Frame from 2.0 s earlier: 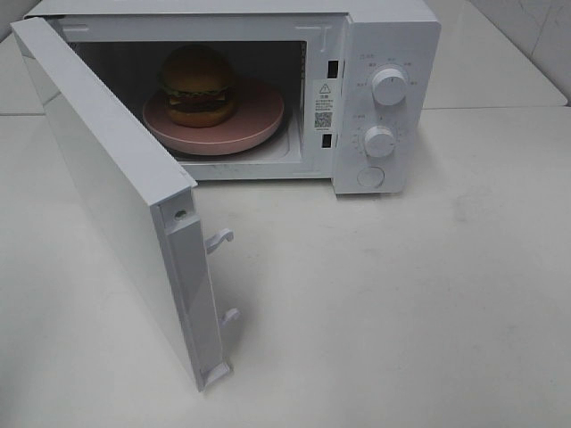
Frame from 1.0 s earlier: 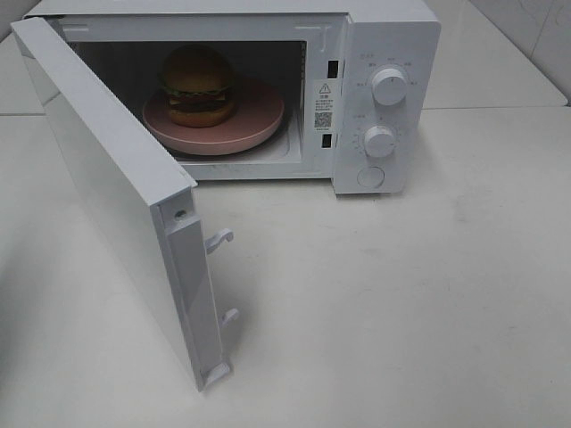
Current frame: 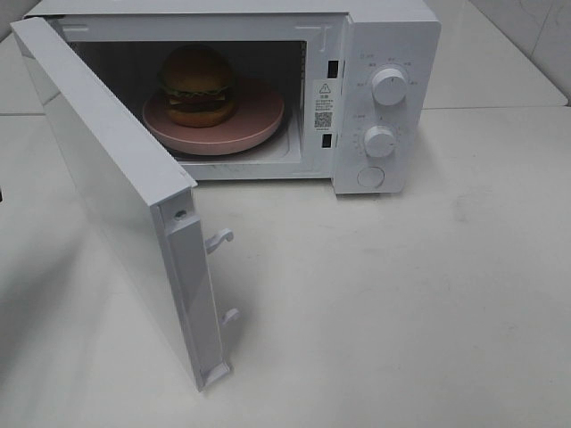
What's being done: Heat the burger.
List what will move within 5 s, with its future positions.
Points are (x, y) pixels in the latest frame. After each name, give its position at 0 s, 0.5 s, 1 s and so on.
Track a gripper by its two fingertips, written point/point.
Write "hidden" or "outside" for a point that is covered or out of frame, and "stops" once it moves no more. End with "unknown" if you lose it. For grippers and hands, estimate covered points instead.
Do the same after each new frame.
white microwave door: (123, 185) (137, 178) (196, 118) (196, 115) (196, 112) stops
left gripper: outside (70, 137)/(64, 130) (153, 119)/(146, 112) (218, 99)/(210, 96) (267, 91)/(257, 89) (288, 91)/(278, 88) (294, 149)/(263, 135) (296, 246)/(231, 214) (231, 255)/(149, 229) (153, 210)/(66, 202) outside

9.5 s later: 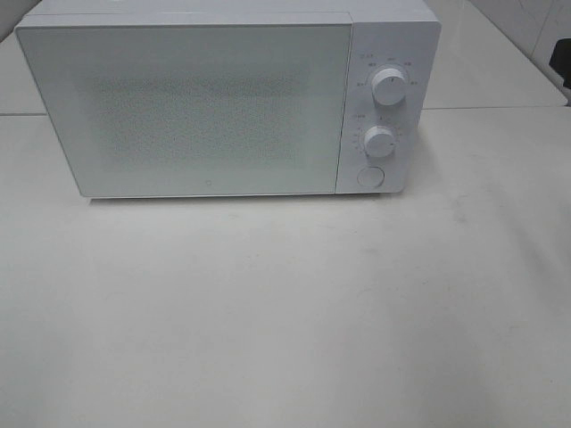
right gripper: (555, 51)/(569, 49) (525, 82)/(569, 80) (476, 137)/(552, 134) (410, 162)/(482, 162) (372, 153)/(435, 156) (357, 148)/(415, 149) (358, 141)/(412, 142) (353, 138)/(406, 140) (353, 137)/(402, 139) (362, 137)/(396, 139) (363, 137)/(395, 140)

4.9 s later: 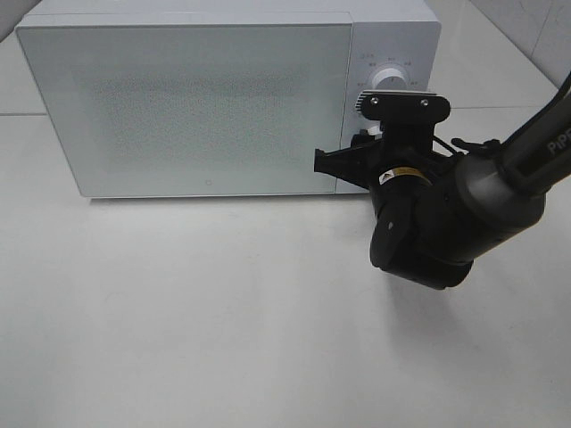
right gripper: (362, 137)/(395, 139) (365, 134)/(394, 143) (367, 133)/(392, 144) (362, 145)/(393, 131) (368, 135)/(390, 148) (370, 126)/(381, 155) (331, 104)/(339, 170) (350, 126)/(365, 177) (321, 163)/(352, 139) (314, 205)/(339, 174) (338, 238)/(365, 193)

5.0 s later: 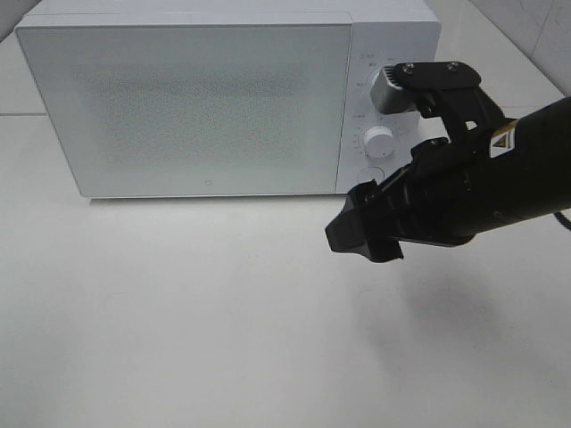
right gripper: (330, 237)/(357, 192) (444, 253)/(486, 208) outside outside outside outside outside outside outside outside (516, 102)/(523, 95)

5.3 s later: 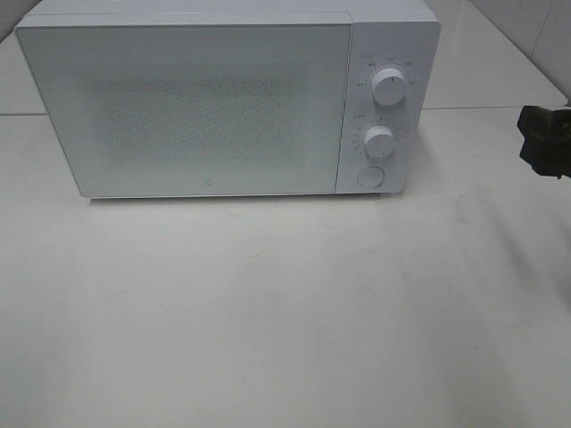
right gripper: (521, 120)/(528, 113) (467, 168)/(476, 161) (424, 202)/(432, 197) (405, 198)/(413, 195) (402, 189)/(410, 186) (414, 197)/(421, 192) (416, 202)/(422, 197) (399, 212)/(404, 207) (376, 207)/(382, 202) (374, 189)/(379, 184) (367, 185)/(372, 180)

